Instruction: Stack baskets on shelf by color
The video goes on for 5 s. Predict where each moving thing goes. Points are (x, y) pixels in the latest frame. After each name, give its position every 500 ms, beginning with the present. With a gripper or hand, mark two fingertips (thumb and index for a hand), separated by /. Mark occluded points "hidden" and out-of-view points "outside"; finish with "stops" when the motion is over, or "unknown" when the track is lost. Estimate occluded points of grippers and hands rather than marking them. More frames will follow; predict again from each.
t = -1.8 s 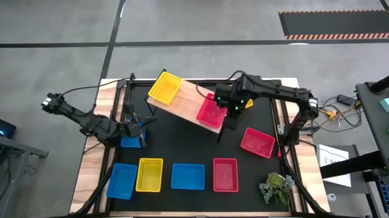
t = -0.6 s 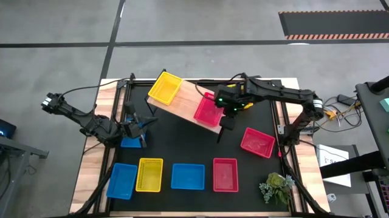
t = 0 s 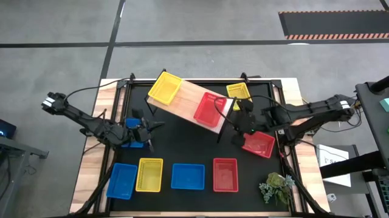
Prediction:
blue plastic basket: (134, 133) (134, 133) (134, 133) (134, 133) (134, 133) (134, 133) (135, 134) (141, 137) (156, 143) (177, 129) (181, 104)
left gripper: (165, 122)/(165, 124) (165, 130)/(164, 133) (148, 128)/(148, 139) (137, 132)/(136, 145) (133, 138)/(132, 149) (132, 143)/(131, 149) (133, 146)/(132, 148) (138, 149)/(137, 151) (149, 153)/(149, 155) (168, 141)/(168, 144) (174, 118)/(175, 119)

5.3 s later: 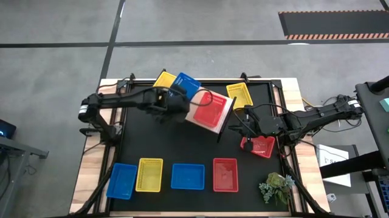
blue plastic basket: (184, 91) (187, 94) (188, 96) stops
left gripper: (177, 104)/(178, 106) (181, 106)/(182, 108) (181, 108)/(182, 110) (181, 108)/(182, 111) (182, 107)/(181, 112) (182, 109)/(180, 117) (182, 116)/(178, 126) (176, 130)/(174, 142) (173, 121)/(173, 133) (171, 118)/(171, 129) (169, 115)/(170, 125)
right gripper: (228, 126)/(229, 128) (228, 126)/(229, 128) (229, 126)/(230, 128) (229, 126)/(230, 129) (229, 126)/(230, 129) (229, 127)/(230, 129) (229, 127)/(230, 129) (229, 126)/(230, 129) (241, 105)/(240, 111) (241, 93)/(244, 101) (241, 85)/(247, 93)
passer-by's hand: outside outside outside outside outside outside (15, 157)/(26, 151) (78, 97)/(84, 100) (97, 36)/(105, 40) outside outside

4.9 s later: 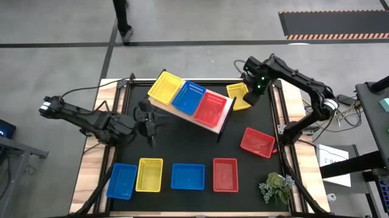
yellow plastic basket: (239, 96) (239, 96) (239, 96) (242, 92) (248, 81) (255, 69) (243, 70) (213, 80) (201, 83) (200, 84) (196, 86)
left gripper: (170, 115)/(170, 125) (167, 114)/(167, 123) (164, 114)/(165, 121) (166, 114)/(166, 121) (170, 115)/(170, 122) (173, 116)/(174, 123) (174, 115)/(175, 124) (183, 114)/(184, 126) (193, 106)/(194, 116) (198, 99)/(199, 108) (196, 99)/(198, 107)
right gripper: (241, 84)/(247, 93) (241, 90)/(249, 95) (242, 95)/(251, 97) (249, 92)/(251, 93) (254, 84)/(257, 85) (260, 75)/(262, 77) (251, 77)/(253, 78) (224, 85)/(225, 86) (211, 88)/(213, 89) (210, 88)/(212, 90) (207, 90)/(209, 91)

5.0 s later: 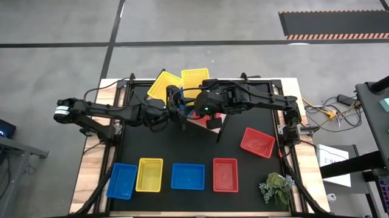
yellow plastic basket: (196, 86) (197, 84) (194, 84) (180, 85) (173, 84) (170, 82) (166, 80) (165, 82) (165, 84) stops
left gripper: (196, 99)/(198, 107) (195, 101)/(197, 105) (193, 101)/(193, 103) (176, 101)/(176, 103) (169, 98)/(168, 100) (164, 94)/(164, 96) (160, 90)/(160, 92) (159, 92)/(158, 93) (158, 94)/(158, 96) (158, 93)/(157, 96) (159, 90)/(157, 95)
right gripper: (207, 90)/(209, 91) (208, 89)/(210, 90) (206, 93)/(212, 97) (216, 111)/(221, 121) (220, 120)/(224, 130) (222, 127)/(226, 136) (224, 134)/(228, 142) stops

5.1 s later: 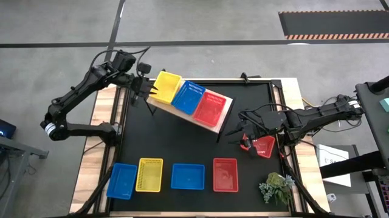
left gripper: (159, 90)/(157, 94) (164, 92)/(163, 95) (167, 94)/(166, 95) (166, 94)/(165, 96) (165, 95)/(165, 97) (163, 98)/(163, 100) (160, 119)/(159, 124) (171, 148)/(170, 151) (173, 156)/(172, 158) (158, 148)/(157, 149) (157, 148)/(156, 149)
right gripper: (225, 135)/(228, 143) (225, 135)/(228, 143) (225, 135)/(228, 143) (225, 135)/(228, 143) (225, 135)/(228, 143) (222, 136)/(225, 144) (215, 148)/(220, 156) (210, 153)/(215, 164) (199, 158)/(207, 171) (187, 157)/(194, 170) (190, 166)/(195, 177)

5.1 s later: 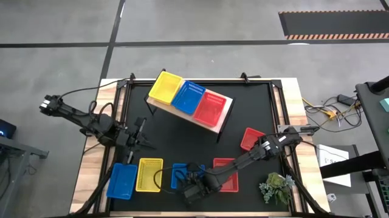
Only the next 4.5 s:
blue plastic basket: (188, 177) (187, 178) (187, 179) (188, 170) (191, 146) (191, 111) (188, 95) stops
left gripper: (157, 148)/(156, 150) (155, 147)/(155, 149) (154, 146)/(153, 148) (152, 145)/(152, 146) (150, 143)/(149, 145) (148, 141)/(147, 143) (148, 136)/(148, 138) stops
right gripper: (190, 167)/(195, 177) (192, 169)/(196, 176) (194, 171)/(197, 175) (197, 164)/(200, 166) (201, 143)/(204, 144) (202, 110)/(204, 111) (198, 95)/(201, 96) (197, 94)/(200, 95) (198, 94)/(200, 96) (197, 96)/(202, 98)

